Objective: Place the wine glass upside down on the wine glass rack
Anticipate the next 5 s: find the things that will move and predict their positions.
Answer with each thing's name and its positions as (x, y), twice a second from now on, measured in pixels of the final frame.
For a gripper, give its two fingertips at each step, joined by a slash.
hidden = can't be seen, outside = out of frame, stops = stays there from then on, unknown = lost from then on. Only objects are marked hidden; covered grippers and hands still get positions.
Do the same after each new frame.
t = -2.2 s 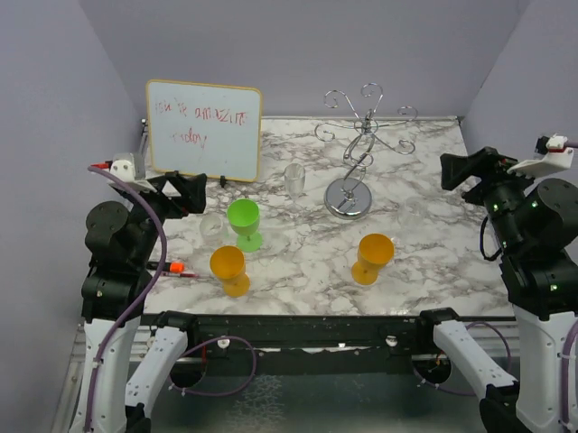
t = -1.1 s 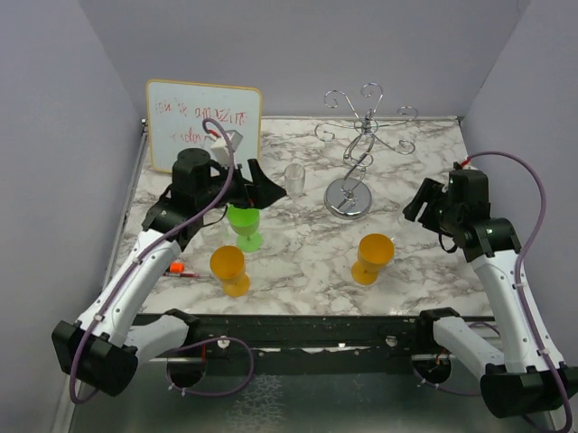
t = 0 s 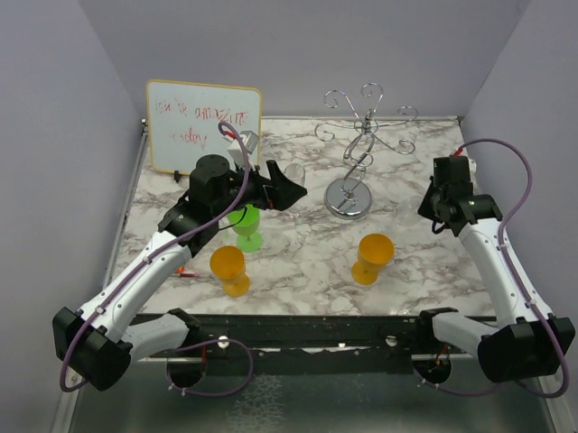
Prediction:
clear wine glass: (406, 220) (387, 210) (368, 201) (350, 193) (346, 191) (342, 189) (336, 189) (331, 191) (322, 198) (313, 208) (310, 220)
robot's left gripper: (283, 186)/(306, 190) (280, 185)/(303, 182) (279, 198)/(291, 178) (301, 204)/(312, 177) (314, 204)/(318, 185) (315, 195)/(317, 179) (315, 187)/(316, 173) (312, 180)/(312, 180) (298, 182)/(298, 182) (301, 180)/(301, 180) (316, 187)/(316, 187)
robot's right gripper: (427, 210)/(428, 210) (421, 197)/(422, 197) (395, 193)/(396, 193) (379, 188)/(379, 188) (367, 187)/(368, 186) (368, 185)/(368, 185) (360, 183)/(361, 183) (357, 186)/(357, 186) (358, 195)/(378, 183) (341, 196)/(361, 182) (324, 207)/(337, 191)

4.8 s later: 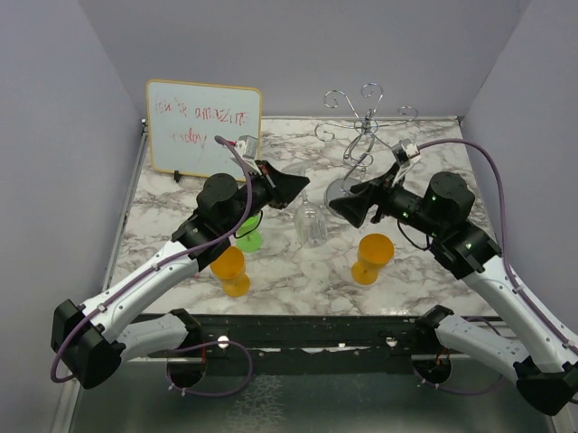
clear wine glass: (309, 215) (312, 226) (317, 227) (319, 228) (339, 218) (369, 204) (394, 195) (397, 182) (405, 172) (393, 172) (384, 174)
robot's left gripper: (308, 179)/(308, 179) (324, 193)/(324, 193) (330, 194)/(330, 194) (332, 195)/(332, 195) (319, 176)/(328, 198) (280, 179)/(307, 192) (276, 182)/(305, 194) (288, 183)/(316, 195) (290, 182)/(317, 194) stops
robot's right gripper: (331, 202)/(349, 188) (318, 210)/(324, 197) (316, 211)/(317, 205) (317, 210)/(317, 209) (332, 197)/(332, 197) (381, 181)/(382, 180) (403, 179)/(404, 179) (407, 167)/(408, 168) (418, 155)/(419, 155) (400, 153)/(400, 153) (387, 156)/(388, 156)

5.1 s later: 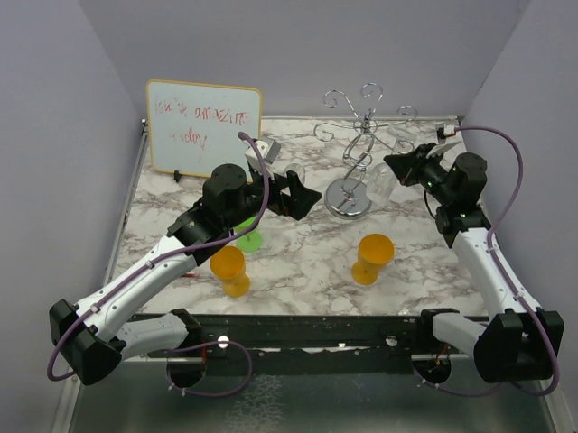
clear wine glass: (384, 174) (382, 176) (386, 176) (391, 176) (393, 175) (394, 172) stops
orange wine glass: (372, 258) (372, 258) (372, 258) (372, 258) (372, 258) (372, 258) (372, 258) (373, 258) (373, 256) (364, 231) (347, 205)
robot's left gripper: (294, 181)/(321, 194) (294, 181)/(320, 194) (294, 181)/(320, 193) (293, 180)/(320, 193) (293, 180)/(320, 193) (292, 180)/(319, 193) (292, 189)/(319, 200) (289, 187)/(316, 194) (289, 193)/(317, 197) (286, 195)/(314, 194) (242, 189)/(265, 172)
robot's right gripper: (387, 157)/(387, 156) (383, 161)/(383, 160) (390, 160)/(390, 160) (402, 160)/(402, 159) (396, 161)/(403, 160) (392, 176)/(411, 176) (398, 216)/(414, 223) (391, 250)/(402, 255) (390, 255)/(394, 258) (391, 235)/(391, 235) (378, 201)/(378, 201)

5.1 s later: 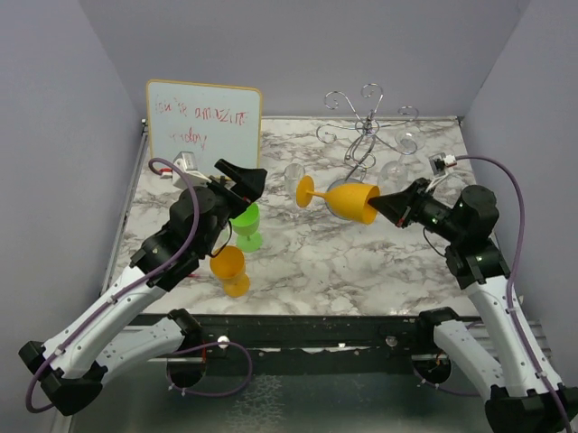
orange wine glass: (343, 199) (314, 179) (299, 165) (289, 159) (285, 157) (282, 157) (280, 158) (280, 156) (287, 170) (298, 193) (296, 191)
robot's left gripper: (241, 188)/(264, 171) (229, 188)/(246, 167) (233, 179)/(242, 157) (256, 154)/(265, 134) (249, 134)/(251, 127) (246, 131)/(246, 125) (245, 127)/(245, 127) (247, 116)/(247, 116) (269, 127)/(269, 127) (303, 163)/(303, 163) (303, 171)/(303, 171)
robot's right gripper: (370, 200)/(370, 200) (343, 176)/(343, 176) (325, 163)/(325, 163) (315, 161)/(315, 161) (313, 159)/(313, 159) (309, 162)/(309, 162) (307, 166)/(307, 166) (310, 183)/(320, 170) (334, 191)/(350, 167) (314, 197)/(328, 176) (320, 184)/(334, 172)

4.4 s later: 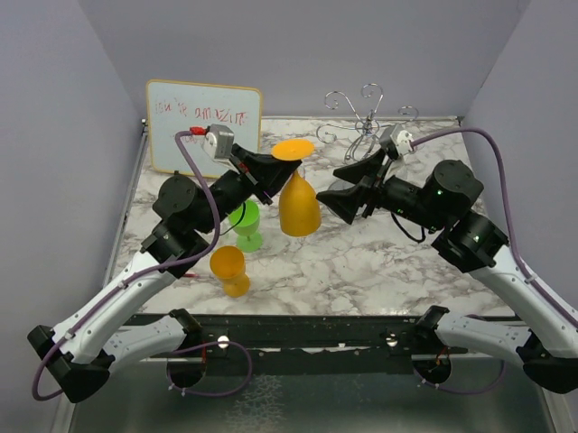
orange wine glass: (298, 193) (296, 192) (294, 190) (293, 197) (293, 201) (301, 196) (307, 194) (305, 197) (297, 199) (290, 159) (283, 118)
robot's left gripper: (299, 157)/(299, 157) (304, 171)/(304, 171) (302, 169)/(302, 169) (299, 176)/(299, 176) (301, 184)/(301, 184) (285, 184)/(301, 203) (284, 179)/(292, 175) (289, 184)/(295, 181) (299, 183)/(299, 183) (289, 137)/(289, 137) (291, 89)/(291, 89)
robot's right gripper: (318, 194)/(332, 172) (319, 189)/(334, 173) (321, 162)/(333, 166) (312, 164)/(317, 168) (306, 175)/(306, 175) (313, 171)/(313, 171) (314, 178)/(314, 178) (313, 184)/(313, 184) (313, 185)/(316, 186) (359, 168)/(366, 167) (360, 170)/(372, 167)

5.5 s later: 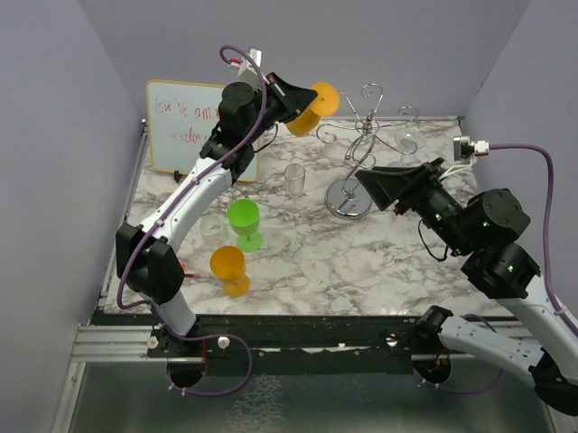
orange wine glass: (310, 110) (329, 121) (337, 117) (337, 107) (328, 114) (325, 117) (326, 120) (328, 122) stops
robot's left gripper: (313, 91)/(313, 91) (325, 96)/(325, 96) (333, 92)/(333, 92) (332, 80)/(332, 80) (324, 89)/(324, 89) (322, 93)/(322, 93) (320, 103)/(323, 100) (279, 130)/(293, 119) (245, 171)/(273, 168) (248, 204)/(269, 206) (262, 218)/(264, 219)
robot's right gripper: (358, 171)/(371, 167) (358, 174)/(371, 171) (360, 175)/(373, 172) (364, 173)/(377, 171) (364, 174)/(377, 172) (363, 175)/(376, 173) (358, 175)/(371, 174) (354, 176)/(368, 175) (344, 186)/(359, 186) (344, 192)/(359, 194) (345, 195)/(361, 198)

